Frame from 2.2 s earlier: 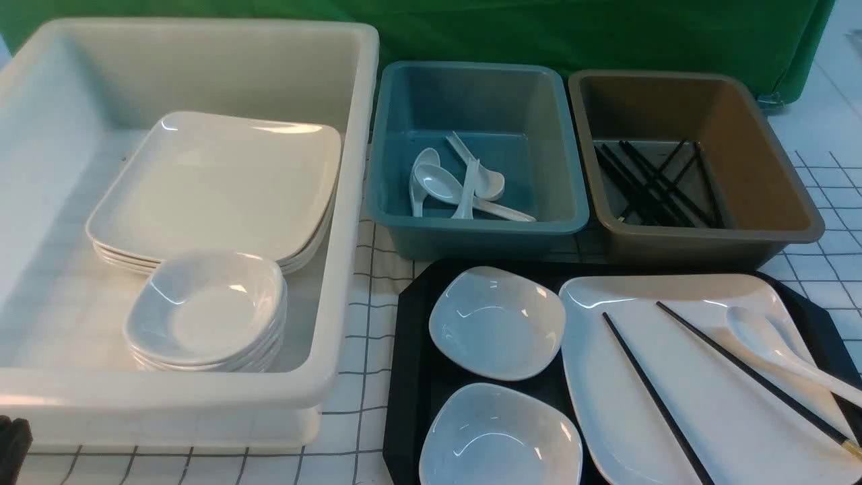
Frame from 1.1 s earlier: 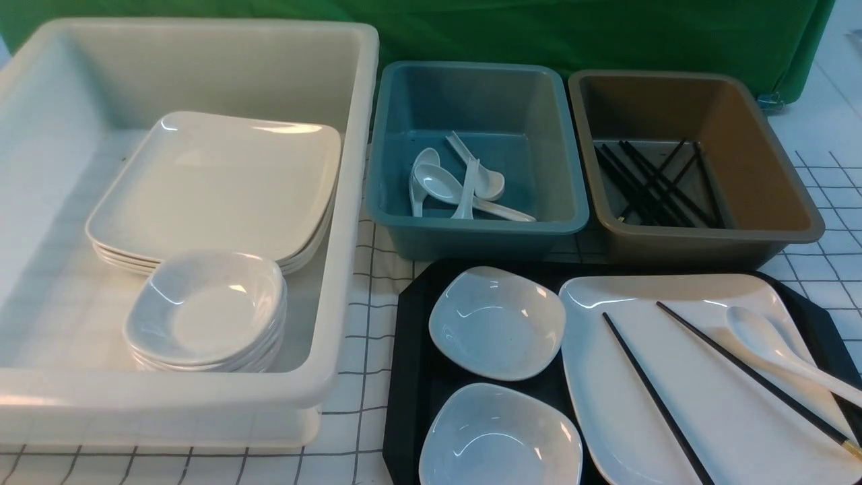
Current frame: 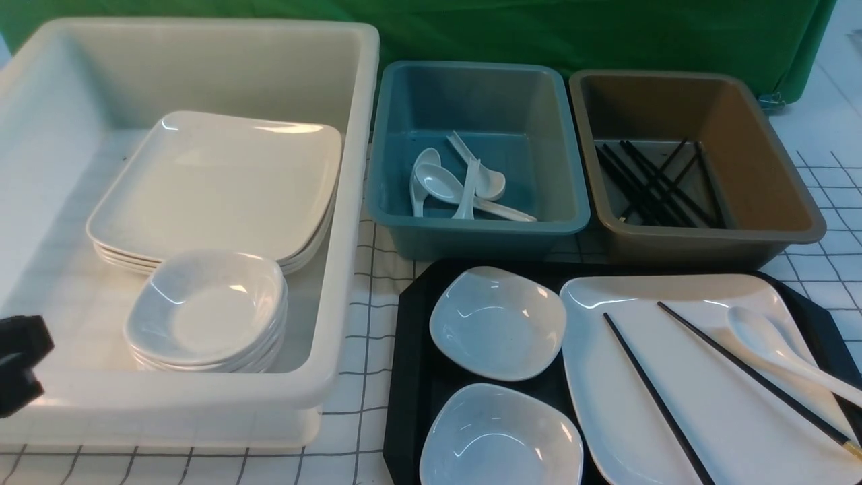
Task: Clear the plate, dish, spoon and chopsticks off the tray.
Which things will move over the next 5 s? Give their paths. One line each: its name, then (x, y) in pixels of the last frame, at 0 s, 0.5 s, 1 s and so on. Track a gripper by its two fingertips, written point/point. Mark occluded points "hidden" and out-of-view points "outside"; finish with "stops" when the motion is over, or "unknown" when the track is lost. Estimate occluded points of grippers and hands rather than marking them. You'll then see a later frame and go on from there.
white soup spoon: (789, 353) (789, 353) (789, 353) (789, 353) (789, 353) (789, 353) (789, 353) (791, 355) (779, 339) (687, 226) (575, 91)
robot's left gripper: (24, 331)/(29, 329) (142, 302)/(146, 302) (284, 365)/(285, 365) (414, 469)/(414, 469) (449, 401)/(449, 401) (565, 350)/(565, 350) (615, 316)/(616, 316) (617, 312)/(618, 313) (611, 311)/(612, 312) (526, 213)/(527, 213) (398, 81)/(399, 81)
robot's right gripper: outside outside (807, 370)/(813, 368) (809, 358)/(861, 337) (801, 373)/(843, 358) (803, 390)/(846, 374) (806, 391)/(845, 377) (827, 388)/(830, 386) (812, 362)/(816, 361) (747, 307)/(750, 306) (582, 119)/(585, 118)

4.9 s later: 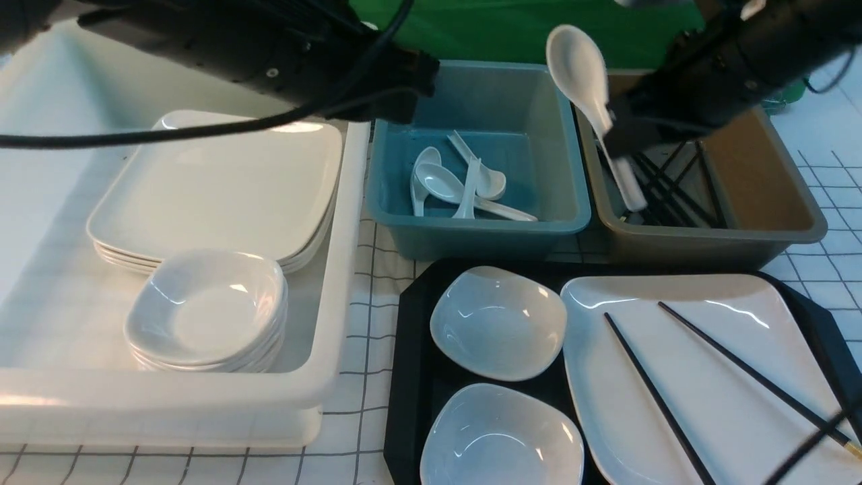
white soup spoon: (593, 108) (526, 76) (508, 130) (510, 168) (510, 168) (510, 168) (510, 168) hidden hidden (510, 168) hidden
black chopstick: (660, 403) (660, 403) (660, 403) (660, 403) (660, 403) (657, 404) (672, 325) (721, 124) (694, 155) (667, 186) (657, 183)
robot's left gripper: (409, 104)/(410, 104) (388, 64)/(389, 64) (385, 86)/(386, 87) (391, 181)/(392, 182) (396, 388)/(397, 388) (463, 403)/(464, 404) (505, 394)/(506, 395) (577, 169)/(578, 170) (602, 193)/(604, 194) (578, 272)/(579, 273) (548, 359)/(549, 360)
robot's right gripper: (609, 149)/(612, 148) (537, 103)/(540, 103) (513, 106)/(544, 105) (600, 63)/(601, 63) (694, 358)/(753, 340) (673, 473)/(726, 448) (702, 462)/(707, 459) (730, 183)/(736, 181) (692, 140)/(701, 137) (733, 260)/(750, 256) (762, 353)/(797, 342)

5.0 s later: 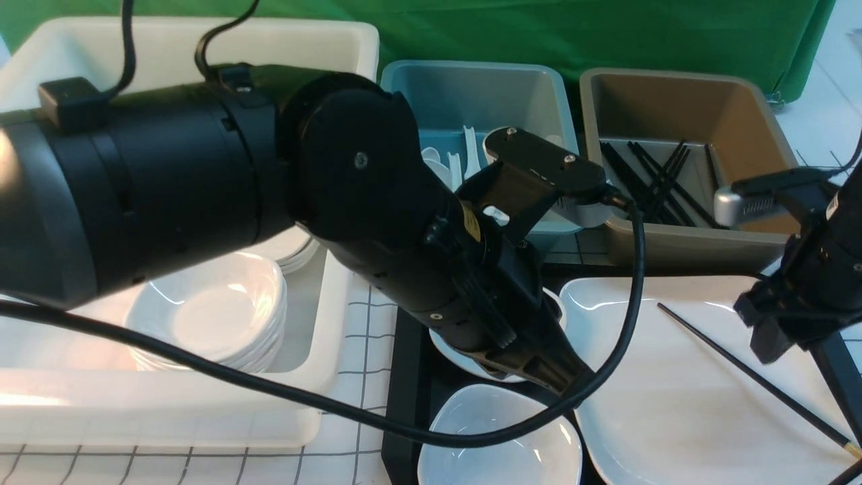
black chopstick: (761, 379) (757, 385) (740, 302) (722, 219) (717, 187) stops
small white dish: (501, 443) (501, 443) (501, 443) (501, 443) (501, 443) (501, 443) (501, 444) (502, 449) (504, 446) (507, 402) (445, 317)
robot's left gripper: (548, 359)/(549, 360) (549, 359)/(550, 360) (609, 238)/(610, 239) (632, 124)/(634, 124) (577, 264)/(578, 265) (492, 420)/(494, 422) (456, 374)/(495, 414) (449, 389)/(491, 429) (465, 416)/(483, 431) (482, 358)/(485, 360) (396, 190)/(399, 191)
robot's right gripper: (762, 353)/(797, 342) (753, 409)/(774, 402) (783, 313)/(788, 311) (754, 91)/(760, 90) (716, 158)/(745, 155) (744, 247)/(744, 246) (796, 410)/(796, 409) (822, 407)/(822, 406) (821, 387)/(821, 386) (821, 376)/(821, 375) (802, 286)/(802, 285)

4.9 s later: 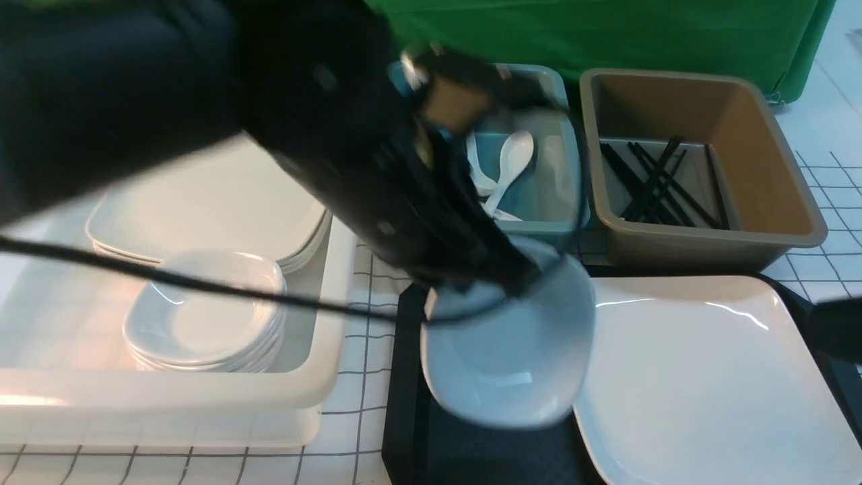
small white dish: (508, 333) (273, 275) (175, 262) (196, 289) (206, 302) stops
small white dish: hidden (497, 323) (497, 323) (497, 323) (497, 323) (497, 323) (497, 323) (488, 306) (435, 133) (180, 171) (198, 256)
robot's left gripper: (463, 271)/(466, 273) (101, 144)/(104, 143) (120, 263)/(126, 262) (37, 187)/(94, 182) (354, 229)/(355, 230) (529, 352)/(546, 381) (510, 341)/(535, 396) (519, 351)/(522, 358) (484, 136)/(487, 139) (215, 202)/(217, 204) (238, 276)/(253, 285)
robot's right gripper: (818, 331)/(819, 330) (620, 217)/(620, 217) (455, 240)/(456, 240) (511, 232)/(511, 232) (702, 203)/(702, 202) outside (854, 329)/(855, 328) (788, 310)/(788, 310) (798, 128)/(798, 128) (539, 192)/(540, 191) (485, 85)/(486, 84)

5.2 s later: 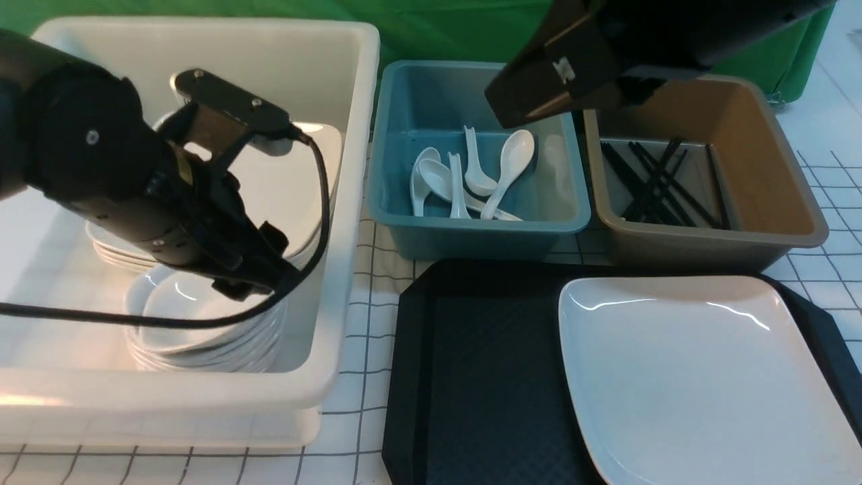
white square plate: (711, 385) (711, 385) (711, 385) (711, 385) (712, 388) (716, 394) (665, 306) (554, 173) (312, 86) (149, 109) (178, 139)
robot's left gripper: (227, 250)/(272, 276) (326, 224)/(343, 232) (581, 306)/(596, 313) (547, 284)/(600, 300) (571, 304)/(613, 314) (589, 301)/(603, 304) (614, 211)/(616, 212) (478, 1)/(482, 2) outside (1, 80)/(3, 77) (40, 126)/(42, 123)
robot's right gripper: (503, 106)/(504, 106) (643, 54)/(644, 53) outside outside outside outside outside outside (625, 64)/(626, 64) (472, 74)/(472, 74) (454, 53)/(454, 52)

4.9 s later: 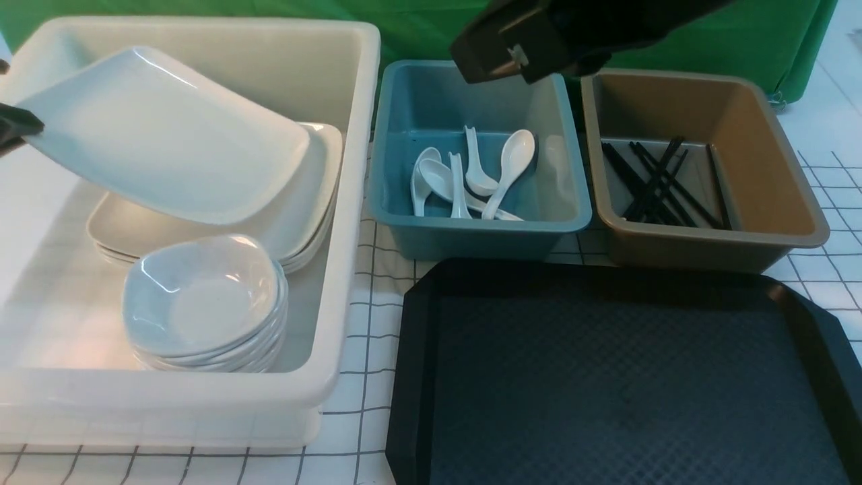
white square plate: (164, 137) (196, 143) (206, 161) (217, 187) stops
robot's left gripper: (27, 124)/(29, 121) (71, 134)/(73, 132) (48, 189)/(86, 166) (96, 147)/(123, 138) (317, 52)/(317, 52) (170, 291)/(171, 291) (148, 372)/(149, 373) (144, 358)/(145, 359) (128, 356)/(129, 356) (8, 409)/(10, 410) (16, 426)/(18, 426)
robot's right gripper: (463, 58)/(464, 58) (449, 79)/(449, 79) (448, 79)/(449, 78) (442, 58)/(443, 57) outside outside outside outside outside outside outside

